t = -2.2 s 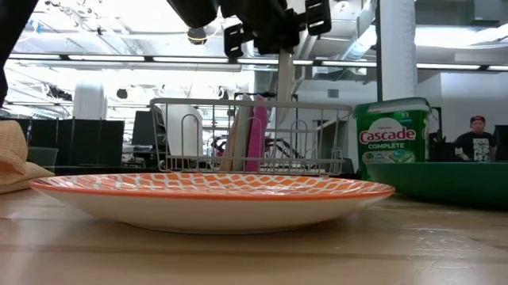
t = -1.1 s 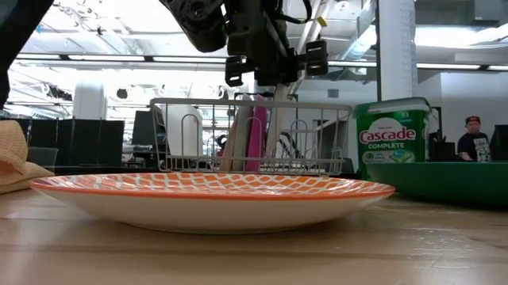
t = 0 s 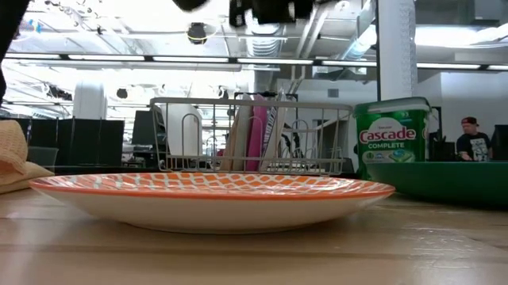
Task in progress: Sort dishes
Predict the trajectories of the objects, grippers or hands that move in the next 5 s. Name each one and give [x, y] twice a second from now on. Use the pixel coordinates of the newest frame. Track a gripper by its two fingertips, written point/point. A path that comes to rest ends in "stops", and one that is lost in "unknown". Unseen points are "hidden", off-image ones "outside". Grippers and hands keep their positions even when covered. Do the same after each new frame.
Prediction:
robot's left gripper: [295, 22]/[307, 19] outside outside outside outside outside [84, 51]/[48, 39] [59, 83]/[17, 72] [74, 57]/[31, 39] [105, 42]/[70, 23] [114, 25]/[77, 5]
robot's right gripper: outside outside outside outside outside [363, 15]/[356, 28] [371, 129]/[365, 128] [362, 161]/[359, 158] [370, 176]/[367, 171] [365, 176]/[362, 172] [357, 174]/[355, 170]

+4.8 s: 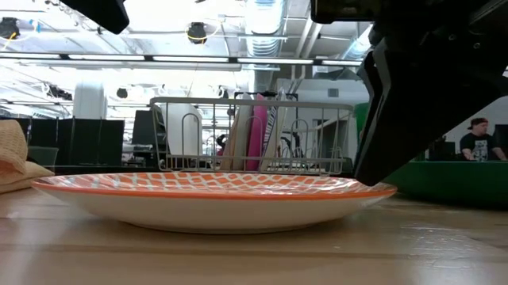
orange patterned plate: [214, 199] [214, 199] [226, 177] [233, 168] [237, 167] [240, 165] [242, 91] [250, 39] [254, 0] hidden [266, 0]
robot's left gripper: [114, 26]/[78, 4] [96, 80]/[53, 73] [58, 112]/outside [104, 77]/[29, 99] [147, 121]/[89, 159] [160, 151]/[156, 156] [170, 82]/[169, 83] [168, 37]/[167, 38] outside outside outside
robot's right gripper: [358, 174]/[356, 170] [358, 174]/[355, 170] [360, 199]/[357, 194] [365, 210]/[362, 204] [365, 211]/[362, 206] [362, 211]/[359, 205] [363, 60]/[360, 62] [398, 28]/[400, 27] [394, 66]/[396, 62] [390, 66]/[392, 63] [361, 67]/[364, 62]

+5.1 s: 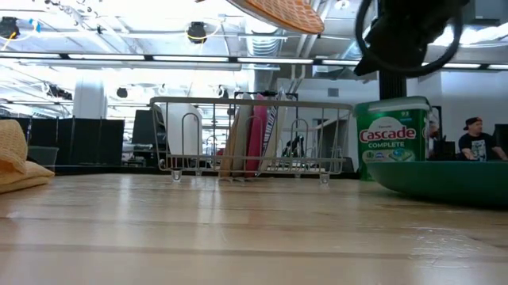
orange patterned plate: [266, 0] hidden [224, 0] [255, 0] hidden hidden hidden hidden hidden hidden hidden
robot's right gripper: [358, 69]/[361, 65] [360, 69]/[363, 64] [369, 64]/[371, 59] outside outside outside outside outside outside outside outside

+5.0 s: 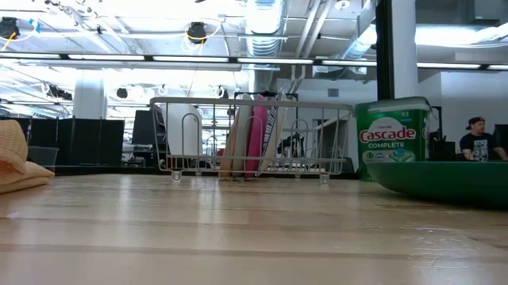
orange patterned plate: hidden hidden hidden hidden hidden hidden [270, 0] [279, 2] [288, 7] [296, 34] [293, 74]
cream plate: [273, 131] [273, 131] [273, 131] [273, 131] [271, 132] [267, 132] [262, 132] stops
wire dish rack: [251, 138] [251, 138] [251, 138] [251, 138] [249, 138] [243, 138] [237, 139] stops
robot's left gripper: outside outside outside outside outside outside outside outside outside outside [311, 39]/[312, 39]
robot's right gripper: outside [363, 56]/[362, 53] [360, 98]/[359, 95] [357, 108]/[357, 108] [355, 110]/[355, 110] [347, 108]/[347, 108] [337, 104]/[337, 104] [393, 75]/[393, 75] outside outside outside

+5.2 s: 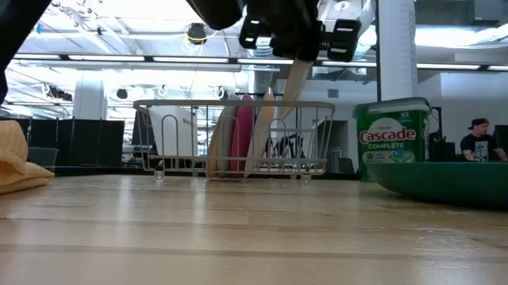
orange patterned plate: [292, 90] [287, 105] [289, 105] [280, 123] [277, 127] [274, 129] [274, 129] [274, 126] [267, 124] [260, 126] [257, 124]
cream plate: [259, 132] [259, 132] [259, 132] [259, 132] [259, 132] [259, 132] [259, 132] [257, 132] [247, 132] [239, 132] [235, 132]
wire dish rack: [233, 139] [233, 139] [233, 139] [233, 139] [233, 139] [233, 139] [233, 139] [231, 139] [220, 139] [211, 139] [206, 139]
robot's left gripper: [306, 54]/[306, 54] [297, 76]/[297, 77] [299, 81]/[300, 81] [292, 93]/[292, 94] [289, 99]/[290, 99] [286, 102]/[287, 102] [285, 105]/[286, 105] [287, 97]/[288, 97] [282, 91]/[283, 91] [275, 99]/[275, 99] [270, 101]/[271, 101]

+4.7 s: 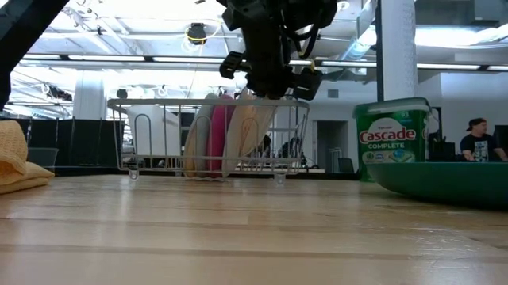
orange patterned plate: [257, 128] [256, 122] [254, 124] [256, 119] [253, 126] [249, 128] [244, 128] [239, 129] stops
cream plate: [237, 132] [233, 132] [231, 132] [231, 131] [231, 131] [229, 131] [224, 131] stops
wire dish rack: [208, 139] [205, 139] [203, 139] [202, 139] [202, 139] [200, 138] [195, 138] stops
robot's left gripper: [271, 100]/[271, 101] [271, 91]/[272, 91] [269, 93]/[270, 93] [268, 90]/[269, 90] [267, 93]/[267, 94] [256, 98]/[258, 98] [248, 97]/[250, 98] [242, 96]/[247, 97] [236, 91]/[247, 96] [248, 46]/[258, 50] [248, 10]/[255, 8]

